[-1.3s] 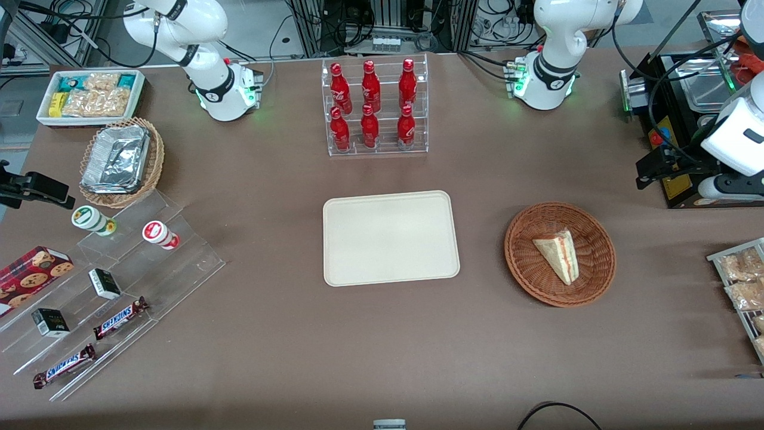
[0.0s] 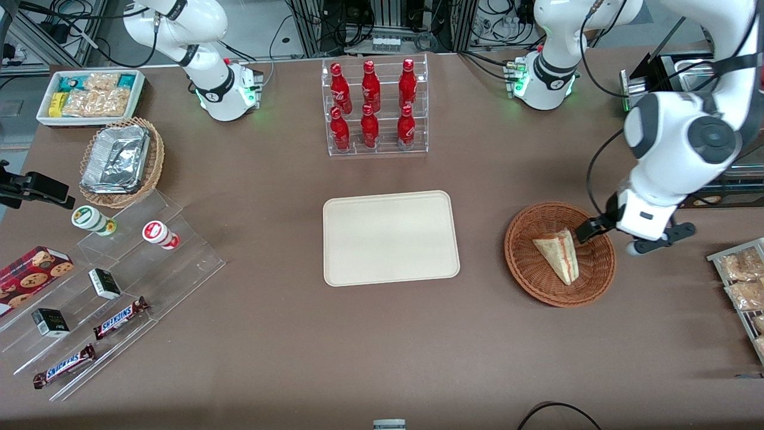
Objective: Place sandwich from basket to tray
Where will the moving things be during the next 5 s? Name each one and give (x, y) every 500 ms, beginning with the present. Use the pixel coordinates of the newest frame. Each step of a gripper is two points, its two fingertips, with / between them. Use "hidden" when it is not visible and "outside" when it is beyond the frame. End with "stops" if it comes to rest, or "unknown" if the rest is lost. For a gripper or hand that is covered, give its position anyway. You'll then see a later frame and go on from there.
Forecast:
wrapped triangular sandwich: (559, 254) (559, 254) (559, 254) (559, 254) (560, 249) (518, 249) (442, 247) (405, 241) (396, 237) (388, 233) (388, 233)
gripper: (581, 240)/(615, 227) (561, 241)/(590, 227) (550, 251)/(577, 237) (549, 251)/(565, 244) (563, 237)/(569, 235) (524, 234)/(530, 233) (429, 227)/(435, 226) (390, 225)/(395, 225) (386, 223)/(392, 223) (384, 221)/(394, 221) (372, 223)/(403, 221)

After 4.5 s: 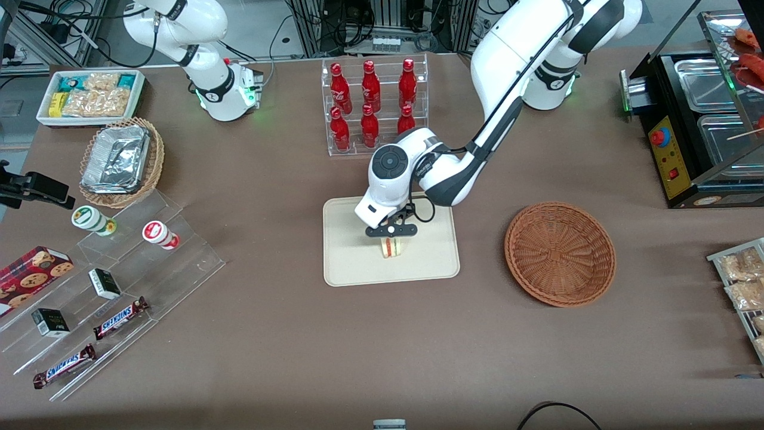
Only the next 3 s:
gripper: (384, 221)/(394, 221) (372, 223)/(403, 221) (415, 211)/(453, 202) (508, 206)/(553, 197) (570, 190)/(617, 186) (631, 176)/(680, 176) (636, 173)/(687, 176)

